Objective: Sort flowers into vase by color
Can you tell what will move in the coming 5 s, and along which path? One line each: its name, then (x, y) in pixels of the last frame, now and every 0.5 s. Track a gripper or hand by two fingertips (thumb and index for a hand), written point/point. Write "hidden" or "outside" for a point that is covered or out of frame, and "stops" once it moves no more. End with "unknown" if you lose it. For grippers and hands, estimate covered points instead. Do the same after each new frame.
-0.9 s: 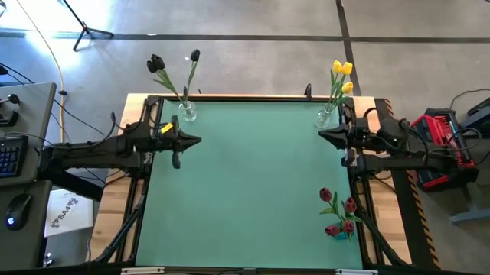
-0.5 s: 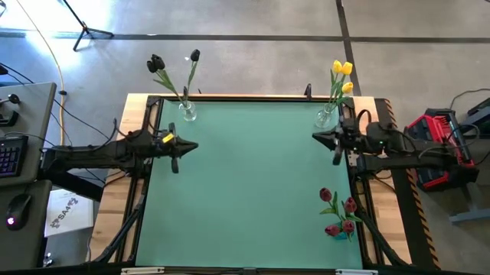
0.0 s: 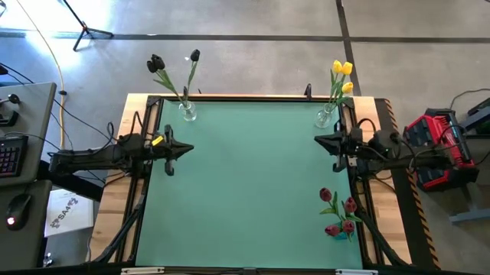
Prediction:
robot's right gripper: (314, 138)/(314, 138) (312, 145)/(312, 145) (311, 148)/(311, 148) (312, 149)/(312, 149) (310, 151)/(310, 151) (309, 153)/(309, 153) stops

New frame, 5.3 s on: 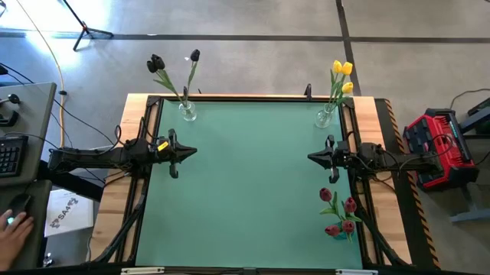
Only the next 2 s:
human hand: (0, 222)/(10, 211) (0, 218)/(12, 205) (0, 216)/(13, 203) (0, 215)/(13, 200) (0, 214)/(13, 198)

